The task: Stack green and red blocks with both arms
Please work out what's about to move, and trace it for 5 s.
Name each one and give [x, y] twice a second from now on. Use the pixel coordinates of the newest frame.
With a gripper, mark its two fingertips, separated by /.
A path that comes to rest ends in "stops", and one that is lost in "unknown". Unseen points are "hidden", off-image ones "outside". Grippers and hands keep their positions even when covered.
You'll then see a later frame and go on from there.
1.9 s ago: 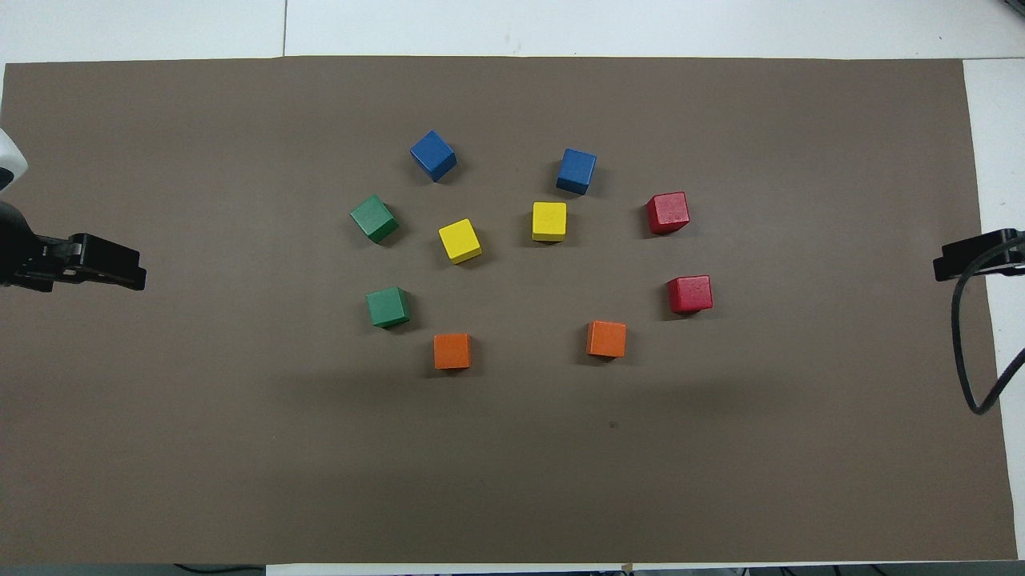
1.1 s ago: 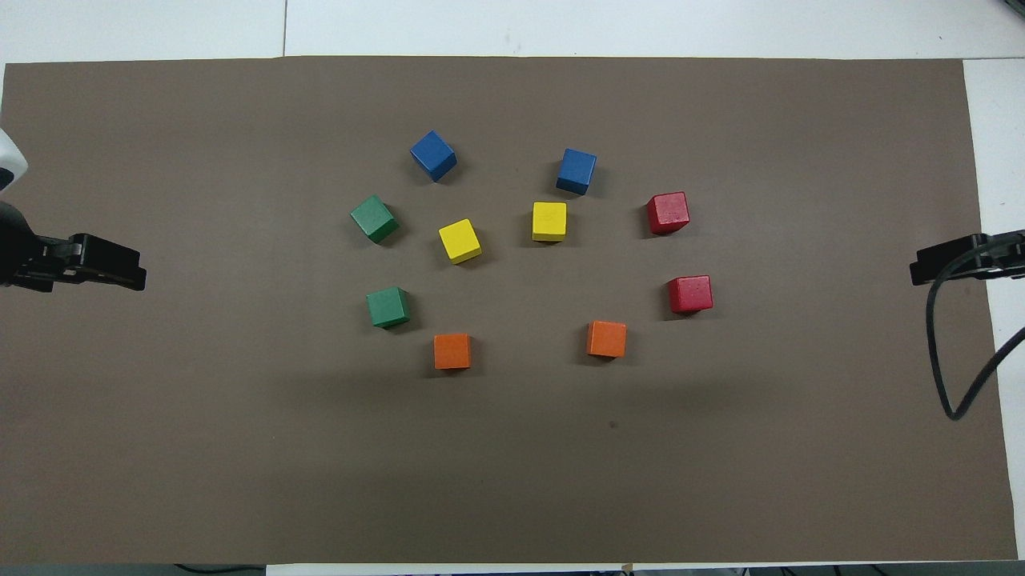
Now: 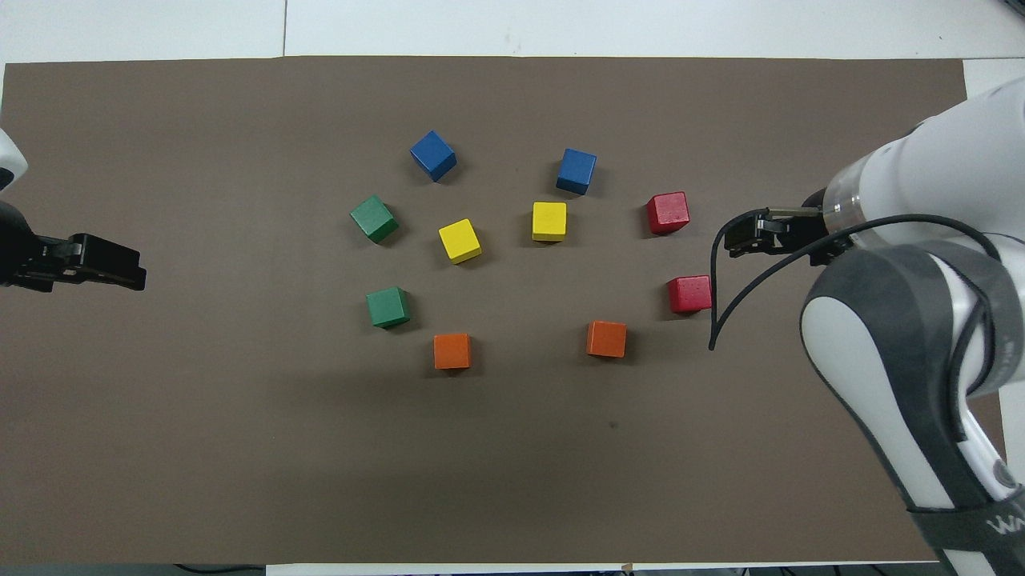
red block: [690, 294] [690, 294] [690, 294] [690, 294] [690, 294] [690, 294] [690, 294] [690, 294] [690, 294] [689, 294] [708, 283]
robot's left gripper: [134, 278]/[47, 281] [134, 278]/[47, 281] [134, 278]/[47, 281] [134, 278]/[47, 281] [134, 278]/[47, 281] [134, 278]/[47, 281] [134, 276]/[47, 279] [257, 249]/[181, 263] [344, 258]/[282, 276] [393, 269]/[337, 288] [415, 283]/[363, 304]
robot's right gripper: [809, 256]/[736, 248] [776, 280]/[709, 273] [759, 287]/[694, 285] [744, 286]/[680, 286] [741, 281]/[680, 280] [733, 281]/[674, 277] [730, 285]/[672, 285] [731, 302]/[674, 302] [729, 296]/[673, 296] [716, 292]/[664, 293] [706, 290]/[674, 291]

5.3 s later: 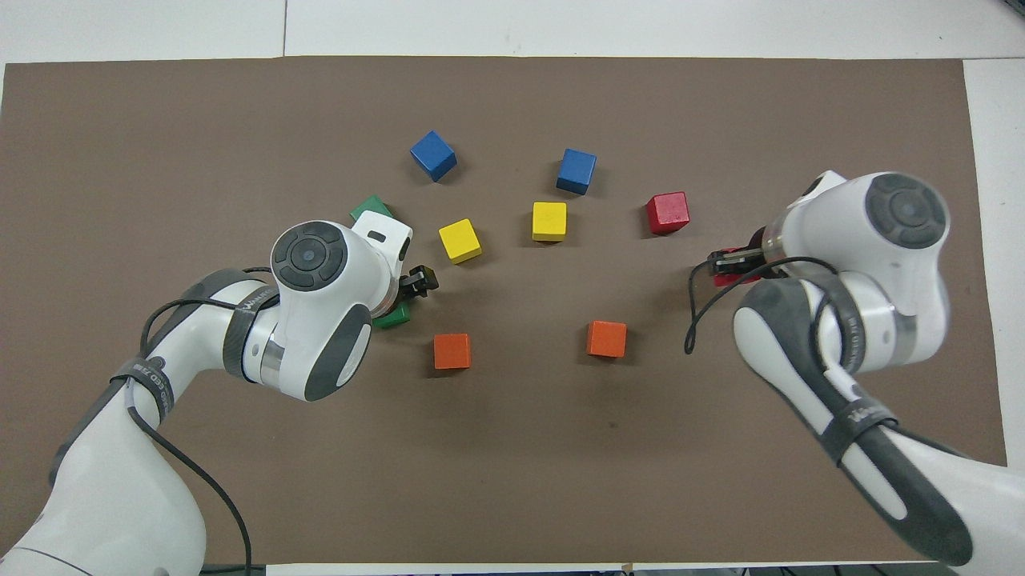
red block: [735, 269] [825, 243] [820, 251] [810, 254] [806, 254] [806, 254] hidden hidden hidden hidden hidden
green block: [388, 307] [388, 307] [386, 310] [194, 269] [192, 259] [200, 262] [211, 267] stops
robot's left gripper: [418, 288]/[367, 309] [416, 293]/[369, 313] [367, 284]/[335, 297] [216, 265]/[182, 269] [213, 257]/[181, 256] [222, 260]/[190, 259] [232, 267]/[200, 266] [235, 267]/[202, 265] [239, 253]/[184, 254] [280, 208]/[223, 226] [356, 191]/[305, 219]
robot's right gripper: [757, 262]/[723, 265] [849, 243]/[815, 247] [840, 246]/[808, 250] [834, 247]/[801, 251] [828, 247]/[796, 251] [843, 237]/[787, 244] [787, 207]/[726, 218] [732, 203]/[671, 208] [702, 197]/[645, 201] [699, 205]/[644, 207] [696, 207]/[659, 208]

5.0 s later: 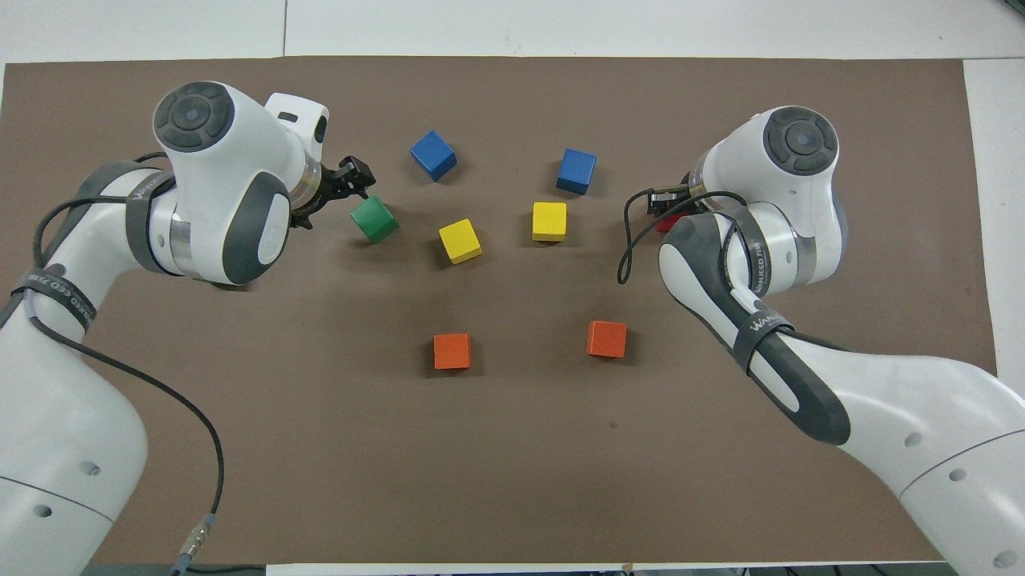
red block: [674, 214] [694, 211] [817, 200] [854, 221] [823, 248] stops
green block: [375, 219] [375, 219] [375, 219] [375, 219] [375, 219] [372, 222] [323, 230] [211, 240] [172, 248] [194, 256] [196, 256]
robot's left gripper: [356, 191]/[305, 219] [376, 187]/[327, 218] [388, 202]/[343, 234] [391, 198]/[348, 233] [390, 199]/[351, 231] [376, 211]/[350, 230] [271, 223]/[235, 232] [193, 237]/[156, 238] [204, 250]/[169, 249] [211, 253]/[178, 252] [213, 254]/[179, 253]
robot's right gripper: [696, 207]/[659, 208] [741, 204]/[707, 206] [886, 204]/[848, 209] [859, 218]/[824, 223] [847, 230]/[813, 234] [846, 240]/[812, 244] stops

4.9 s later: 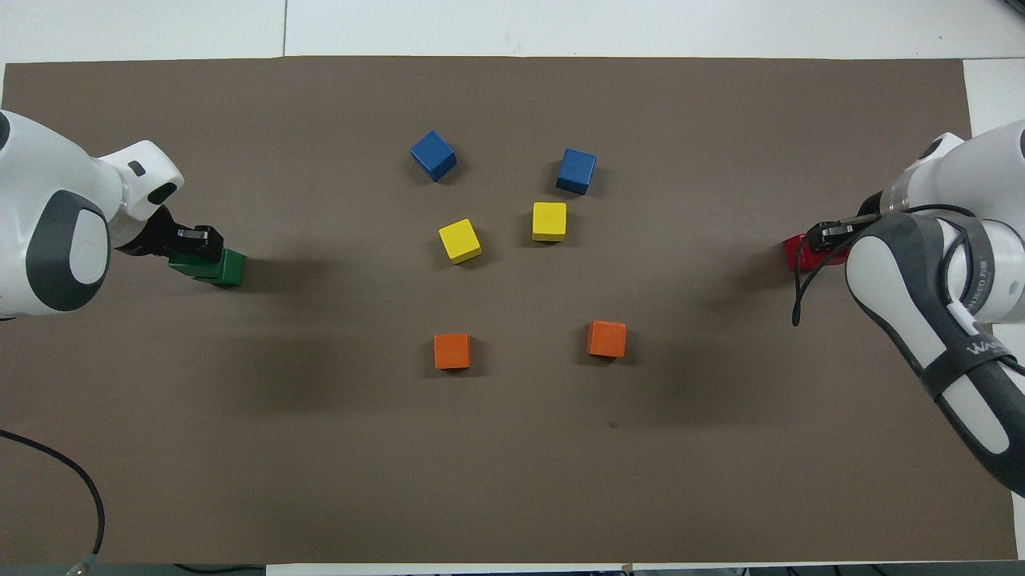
robot's left gripper: [213, 253]/[179, 252] [214, 254]/[180, 253] [220, 252]/[161, 250] [150, 247]/[80, 248] [109, 264]/[30, 266] [130, 260]/[43, 254] [143, 255]/[55, 253] [127, 261]/[36, 260] [107, 261]/[17, 264] stops
robot's right gripper: [849, 240]/[816, 244] [847, 238]/[813, 242] [847, 238]/[813, 242] [853, 238]/[808, 243] [863, 236]/[803, 243] [890, 213]/[824, 222] [973, 232]/[888, 245] [973, 252]/[886, 265] [986, 247]/[899, 257] [987, 240]/[900, 250] [991, 240]/[903, 249]

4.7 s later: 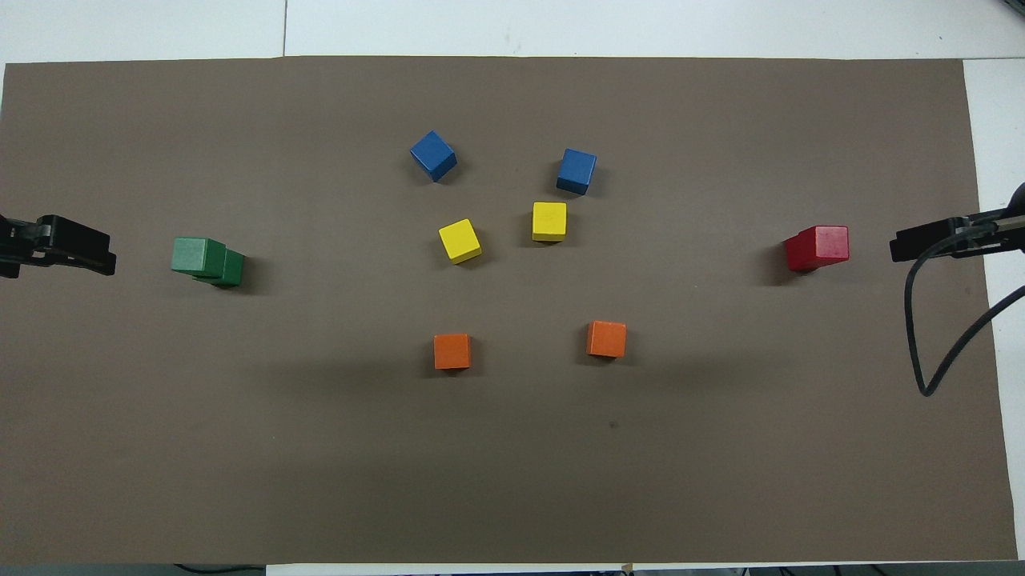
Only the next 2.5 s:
robot's left gripper: [103, 263]/[13, 267] [112, 268]/[22, 271] [130, 274]/[44, 277] stops

